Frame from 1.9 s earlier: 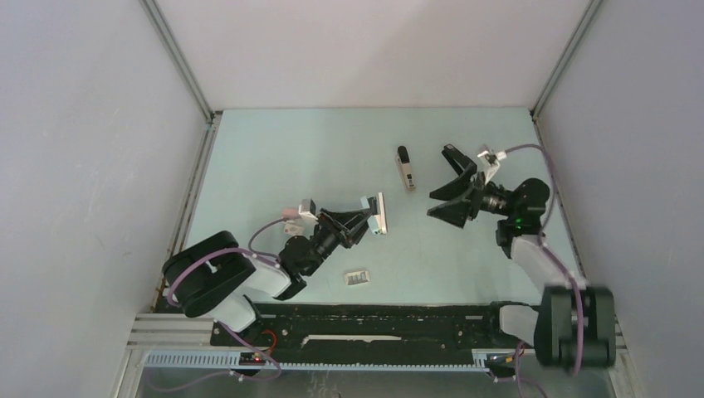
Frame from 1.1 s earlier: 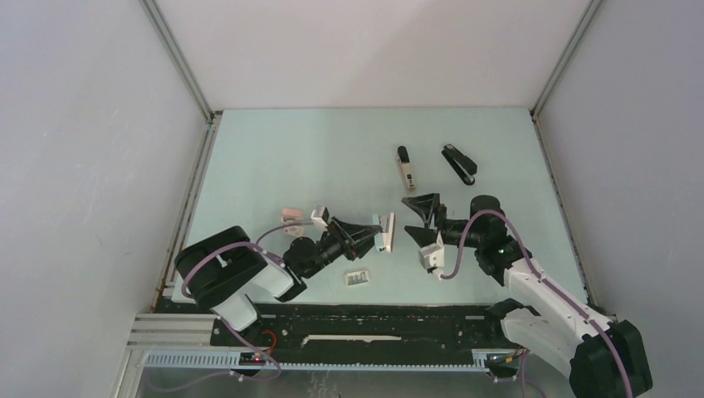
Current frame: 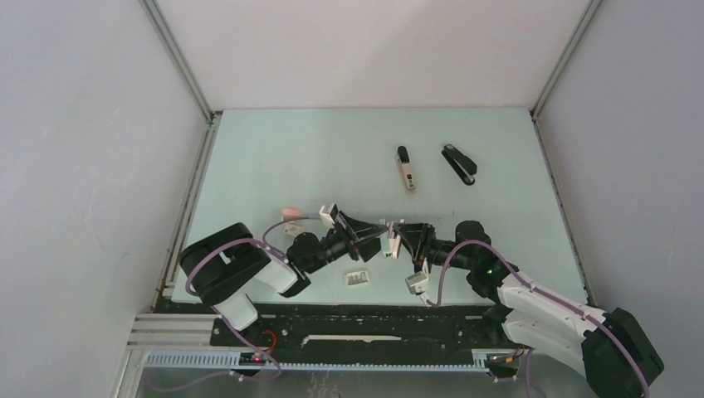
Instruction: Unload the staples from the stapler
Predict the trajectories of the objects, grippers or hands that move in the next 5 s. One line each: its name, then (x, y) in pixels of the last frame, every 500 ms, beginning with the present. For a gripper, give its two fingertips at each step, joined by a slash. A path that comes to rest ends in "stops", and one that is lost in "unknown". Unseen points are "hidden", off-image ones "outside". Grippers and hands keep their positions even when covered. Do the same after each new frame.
light blue and white stapler: (391, 240) (390, 242) (399, 229) (407, 214) (401, 229) (400, 233) (401, 233) (392, 226) stops
robot's left gripper: (389, 238)/(387, 226) (358, 247)/(357, 232) (331, 224)/(341, 224) (337, 226)/(354, 244) (382, 223)/(393, 248) (399, 236)/(402, 251) (402, 241)/(403, 246) (380, 235)/(383, 242) (369, 241)/(372, 247) (390, 235)/(393, 242) (390, 228)/(394, 242)
robot's right gripper: (394, 233)/(392, 227) (399, 242)/(398, 235) (410, 236)/(410, 227) (411, 225)/(411, 217) (407, 241)/(405, 233) (407, 245)/(405, 237) (408, 244)/(406, 237) (411, 234)/(411, 226) (407, 240)/(407, 232) (405, 237)/(404, 230) (402, 242)/(399, 236)

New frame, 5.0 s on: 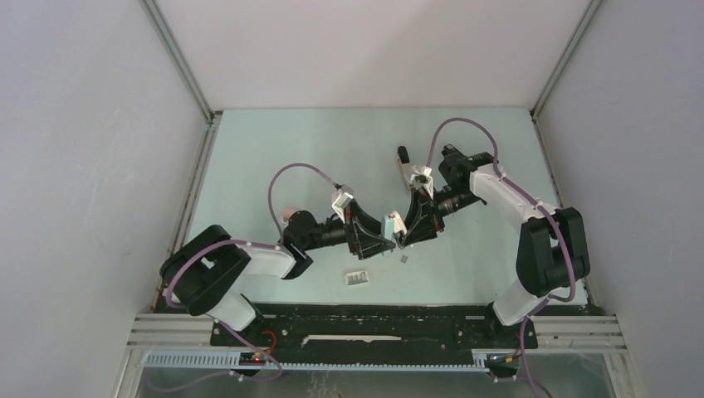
light blue and white stapler: (394, 230) (380, 220) (358, 208) (321, 195) (289, 186) (286, 182) stops
robot's left gripper: (391, 228)/(394, 242) (390, 232)/(392, 236) (352, 206)/(355, 208) (303, 178)/(310, 175) (286, 188)/(294, 185) (272, 184)/(288, 178) (250, 150)/(275, 141) (263, 167)/(288, 163) stops
robot's right gripper: (402, 243)/(399, 237) (398, 240)/(395, 234) (401, 238)/(403, 216) (407, 222)/(417, 198) (408, 223)/(419, 199) (409, 222)/(420, 198) (411, 224)/(422, 198) (415, 215)/(428, 188) (412, 188)/(429, 164) (402, 152)/(421, 135) (399, 163)/(420, 155)

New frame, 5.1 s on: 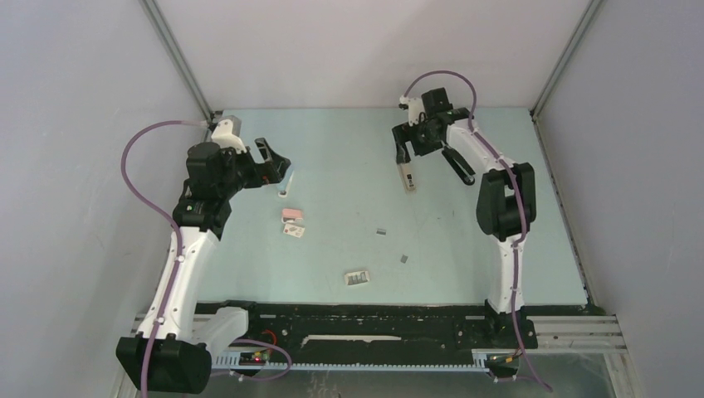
beige and black stapler: (406, 168) (406, 168) (410, 170) (423, 179) (424, 195) (411, 203) (400, 216) (398, 218) stops
robot's left gripper: (260, 165)/(288, 161) (260, 165)/(288, 161) (260, 165)/(288, 161) (266, 163)/(292, 158) (315, 183)/(328, 178) (359, 205)/(363, 192) (383, 216)/(382, 194) (392, 219)/(391, 198) (390, 217)/(389, 197) (386, 219)/(386, 198) (391, 223)/(392, 207)
robot's right gripper: (399, 162)/(419, 154) (398, 171)/(411, 165) (405, 172)/(411, 169) (423, 171)/(428, 166) (424, 197)/(426, 189) (416, 205)/(414, 196) (405, 219)/(402, 211) (398, 222)/(397, 216) (397, 220)/(395, 214) stops

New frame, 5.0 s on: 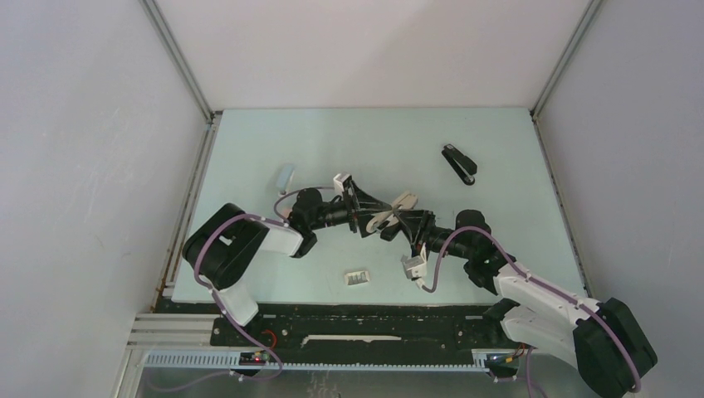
beige and black stapler: (393, 215) (393, 214) (387, 206) (378, 196) (366, 191) (361, 188) (366, 184) (372, 182) (376, 182) (379, 184) (388, 183)
robot's left gripper: (391, 223)/(392, 208) (392, 219)/(391, 210) (385, 209)/(385, 201) (372, 196)/(374, 190) (354, 195)/(359, 194) (350, 188)/(357, 189) (357, 188)/(364, 190) (364, 185)/(368, 187) (367, 187)/(371, 190) (366, 188)/(371, 193) (370, 175)/(375, 183)
robot's right gripper: (394, 218)/(393, 213) (394, 217)/(393, 211) (399, 225)/(399, 201) (409, 235)/(408, 203) (414, 231)/(419, 201) (392, 220)/(395, 203) (379, 209)/(381, 196) (374, 207)/(373, 195) (372, 205)/(370, 197) (379, 203)/(378, 199) (397, 198)/(398, 192)

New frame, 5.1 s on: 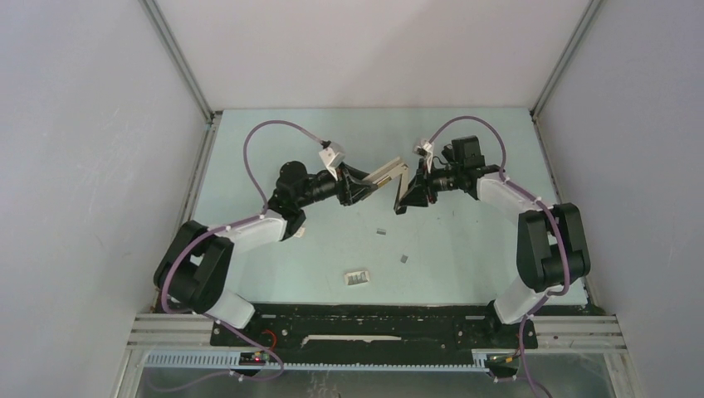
beige and black stapler: (391, 183) (396, 183) (392, 179) (385, 188) (380, 199) (381, 205) (383, 206) (388, 198) (404, 180) (438, 173) (456, 174)
robot's left gripper: (370, 176)/(376, 185) (380, 180)/(385, 186) (382, 181)/(385, 186) (370, 178)/(380, 191) (375, 188)/(381, 193) (380, 192)/(383, 193) (382, 194)/(384, 195) (369, 184)/(375, 188) (321, 176)/(339, 183) (288, 183)/(313, 188) (273, 194)/(303, 202)
robot's right gripper: (400, 200)/(401, 195) (396, 200)/(397, 196) (388, 194)/(388, 191) (389, 199)/(389, 196) (387, 202)/(387, 200) (387, 205)/(387, 204) (379, 216)/(379, 214) (385, 212)/(385, 211) (416, 189)/(418, 189) (448, 184)/(454, 180) (468, 177)/(474, 171)

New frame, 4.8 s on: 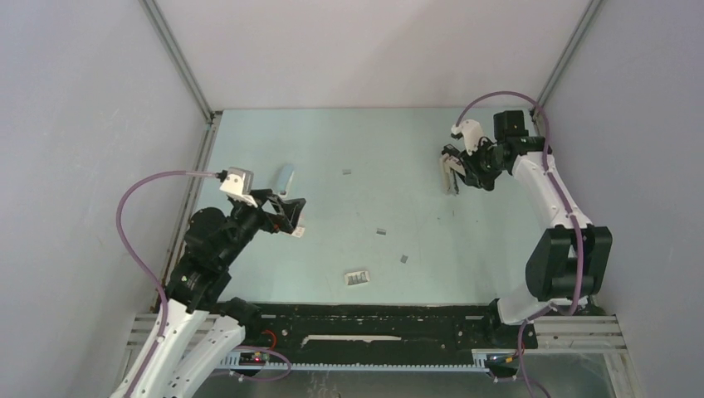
beige and black stapler: (459, 174) (452, 174) (447, 172) stops
robot's left gripper: (274, 190)/(304, 198) (271, 197)/(302, 206) (271, 198)/(302, 206) (272, 198)/(302, 206) (272, 198)/(303, 206) (283, 202)/(311, 209) (290, 212)/(314, 214) (281, 211)/(305, 205) (277, 223)/(296, 210) (278, 220)/(292, 204) (281, 223)/(294, 203)
robot's right gripper: (469, 182)/(475, 177) (455, 176)/(460, 170) (449, 175)/(455, 170) (441, 176)/(453, 165) (436, 151)/(454, 136) (419, 196)/(426, 177) (417, 200)/(421, 179) stops

